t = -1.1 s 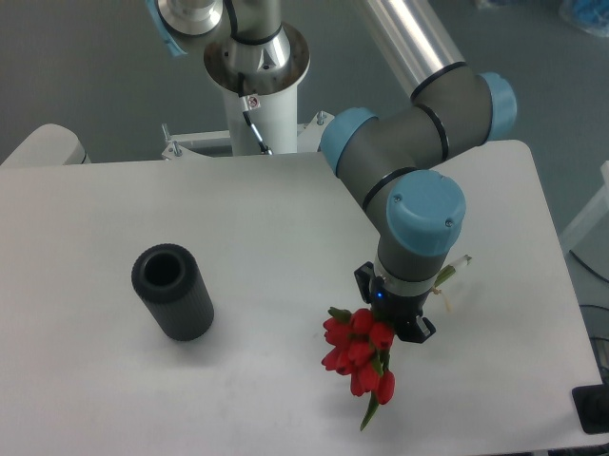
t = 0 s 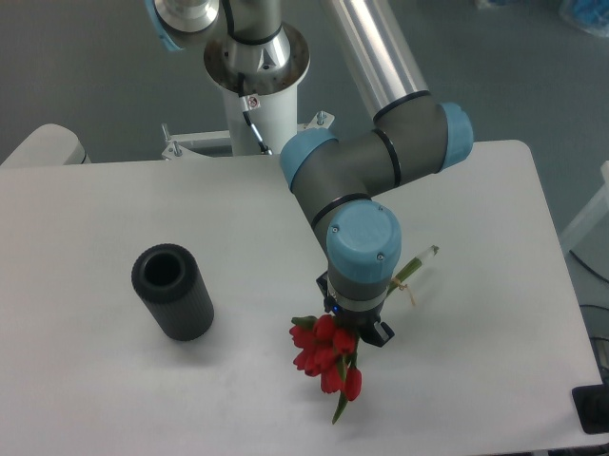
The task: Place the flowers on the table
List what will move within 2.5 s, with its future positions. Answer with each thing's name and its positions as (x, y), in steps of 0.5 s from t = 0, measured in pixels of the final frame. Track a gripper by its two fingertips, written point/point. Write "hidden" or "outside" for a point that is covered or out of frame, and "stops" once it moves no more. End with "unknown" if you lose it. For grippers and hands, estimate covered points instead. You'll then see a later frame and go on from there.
red tulip bouquet: (350, 328) (355, 296) (376, 275) (364, 277) stops
gripper: (352, 326)/(352, 326) (353, 298)/(353, 297) (380, 271)/(380, 270) (393, 285)/(360, 246) (412, 304)/(382, 261) (425, 325)/(394, 279)

